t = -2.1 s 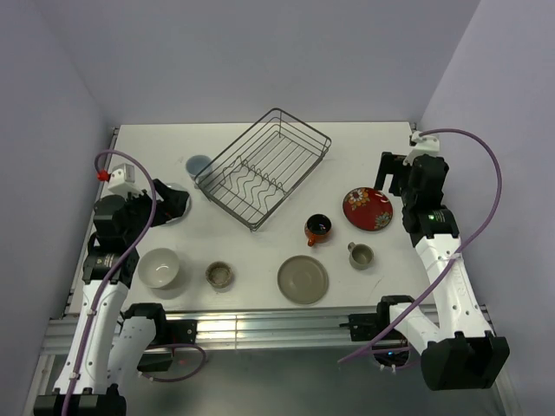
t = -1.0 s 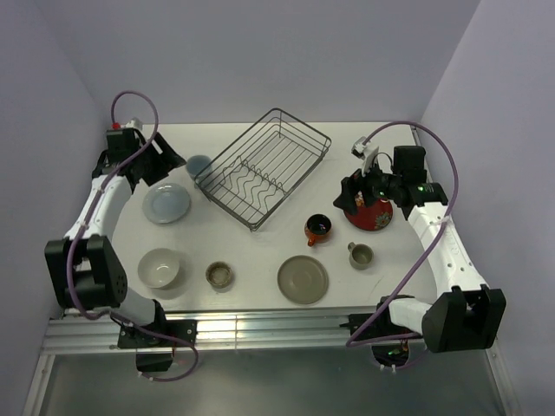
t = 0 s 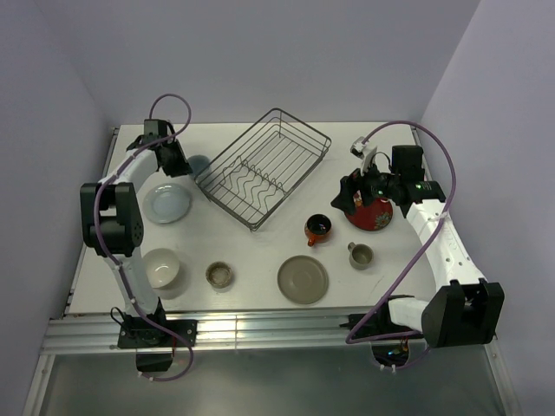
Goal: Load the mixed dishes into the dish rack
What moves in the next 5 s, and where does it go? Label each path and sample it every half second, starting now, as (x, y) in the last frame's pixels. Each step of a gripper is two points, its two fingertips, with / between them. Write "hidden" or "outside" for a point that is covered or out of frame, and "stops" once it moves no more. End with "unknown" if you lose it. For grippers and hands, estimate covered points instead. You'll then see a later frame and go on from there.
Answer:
light blue mug: (200, 170) (188, 165) (182, 147) (214, 122) (270, 146) (286, 153) (291, 156) (292, 158) (294, 161) (301, 158) (304, 150)
robot's left gripper: (187, 173)/(191, 171) (179, 171)/(181, 170) (159, 145)/(161, 144) (202, 121)/(203, 120) (265, 147)/(266, 146) (276, 154)/(277, 154) (280, 158)/(280, 157) (280, 160)/(281, 159) (280, 163)/(285, 155) (265, 160)/(271, 151) (224, 165)/(234, 157)
robot's right gripper: (332, 202)/(349, 186) (332, 203)/(349, 186) (331, 206)/(347, 189) (317, 174)/(332, 162) (306, 149)/(322, 151) (309, 157)/(319, 160) (311, 156)/(315, 157) (314, 157)/(314, 157) (316, 157)/(316, 157) (324, 155)/(324, 155) (323, 146)/(323, 146)

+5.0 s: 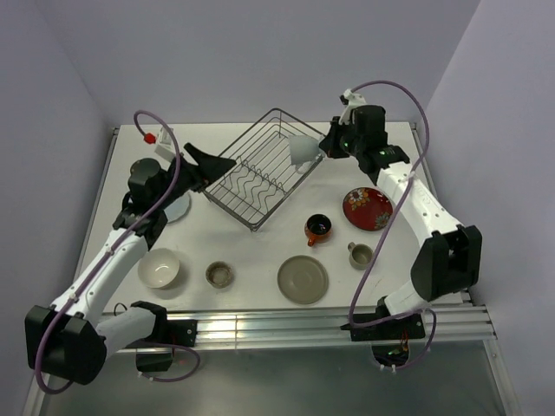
light blue mug: (304, 150) (286, 137) (277, 135) (278, 134) (281, 136) stops
robot's left gripper: (223, 169)/(234, 161) (204, 187)/(217, 180) (190, 200)/(205, 191) (187, 205)/(204, 196) (186, 210)/(203, 200) (185, 209)/(202, 200) (186, 211)/(202, 201) (187, 212)/(204, 203) (184, 218)/(202, 209) (184, 224)/(203, 212) (189, 232)/(208, 220)
robot's right gripper: (321, 144)/(321, 144) (300, 127)/(300, 127) (287, 123)/(287, 123) (280, 131)/(280, 131) (278, 125)/(278, 125) (278, 132)/(278, 132) (281, 147)/(282, 129) (279, 130)/(287, 107) (278, 165)/(289, 138) (292, 226)/(295, 205) (302, 229)/(306, 211)

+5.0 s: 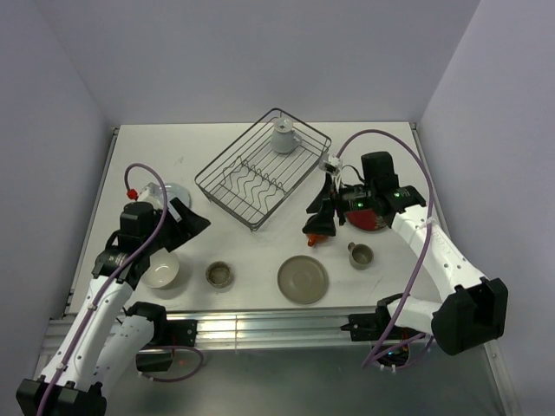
orange mug with black interior: (317, 229) (317, 229) (317, 229) (317, 229) (318, 227) (320, 221) (326, 200) (335, 149) (327, 144) (314, 154) (315, 150)
robot's left gripper: (190, 233)/(208, 221) (201, 243)/(216, 232) (210, 235)/(223, 228) (221, 236)/(234, 231) (225, 236)/(238, 231) (231, 232)/(244, 228) (249, 212)/(257, 206) (297, 190)/(298, 183) (313, 183)/(309, 175) (317, 183)/(313, 176) (320, 176)/(315, 169)
robot's right gripper: (303, 229)/(306, 211) (311, 217)/(321, 204) (324, 221)/(337, 215) (325, 226)/(337, 221) (322, 223)/(331, 217) (326, 220)/(327, 219) (336, 197)/(337, 196) (347, 136)/(348, 136) (339, 131)/(340, 130) (326, 136)/(327, 135) (327, 135)/(328, 134)

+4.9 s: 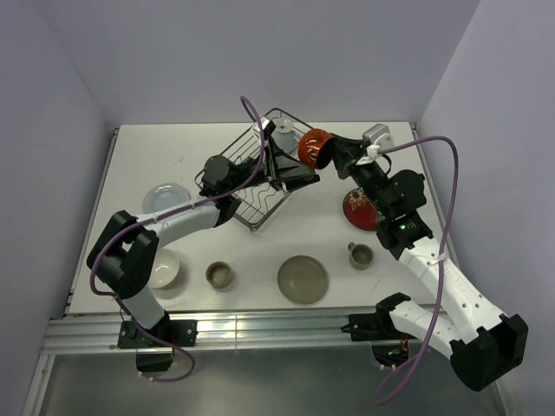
orange mug with black interior: (316, 150) (315, 150) (314, 149) (305, 146) (295, 122) (287, 142) (283, 145) (274, 149) (268, 151) stops
robot's left gripper: (319, 177)/(315, 170) (319, 173)/(317, 170) (316, 171)/(315, 169) (306, 167)/(306, 165) (292, 142)/(295, 141) (278, 165)/(281, 166) (271, 164)/(275, 164) (264, 166)/(268, 166) (261, 165)/(268, 165) (259, 164)/(274, 163) (256, 152)/(273, 151)
robot's right gripper: (327, 134)/(328, 133) (327, 134)/(328, 133) (323, 138)/(331, 133) (320, 145)/(343, 130) (340, 173)/(361, 156) (343, 183)/(364, 169) (344, 185)/(365, 172) stops

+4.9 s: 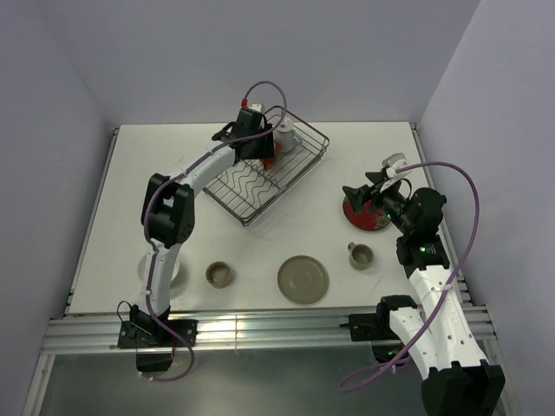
small grey-brown mug: (361, 256) (361, 256) (361, 256) (361, 256) (361, 256) (363, 256) (365, 238) (362, 172) (332, 185) (326, 192) (324, 193)
robot's left gripper: (257, 155)/(273, 153) (245, 152)/(265, 152) (206, 180)/(232, 182) (211, 203)/(232, 204) (217, 201)/(236, 201) (230, 200)/(244, 195) (253, 198)/(261, 188) (302, 191)/(300, 182) (314, 205)/(311, 196) (320, 207)/(319, 200) (321, 211)/(321, 209)
robot's right gripper: (344, 186)/(366, 173) (337, 204)/(353, 186) (351, 245)/(356, 225) (369, 261)/(375, 244) (366, 253)/(373, 242) (366, 251)/(368, 249) (369, 233)/(369, 232) (368, 160)/(369, 158) (335, 176)/(336, 175) (326, 185)/(326, 184) (325, 189)/(325, 187)

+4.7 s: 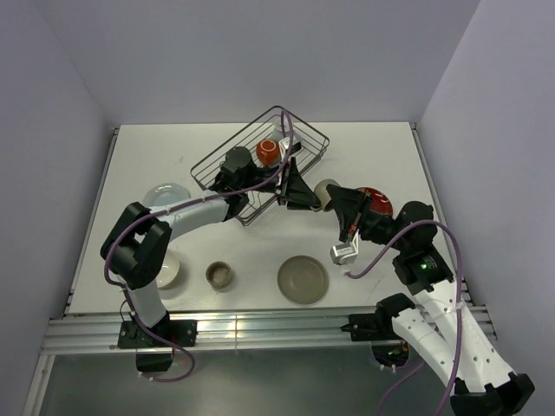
small grey-brown mug: (326, 195) (321, 192) (317, 189) (304, 166) (295, 142) (293, 150) (297, 157) (301, 155) stops
robot's left gripper: (320, 208)/(320, 203) (321, 212)/(321, 210) (313, 206)/(313, 204) (301, 168)/(303, 167) (288, 157)/(292, 157) (291, 162)/(294, 163) (291, 167)/(294, 168) (293, 165)/(300, 167) (290, 162)/(302, 165) (283, 139)/(297, 142) (230, 182)/(247, 185)
robot's right gripper: (325, 188)/(325, 187) (325, 190)/(325, 188) (326, 200)/(328, 187) (334, 194)/(341, 174) (349, 199)/(363, 181) (349, 208)/(365, 194) (350, 211)/(366, 198) (350, 212)/(366, 200) (349, 213)/(366, 200) (345, 217)/(360, 203) (328, 238)/(336, 221)

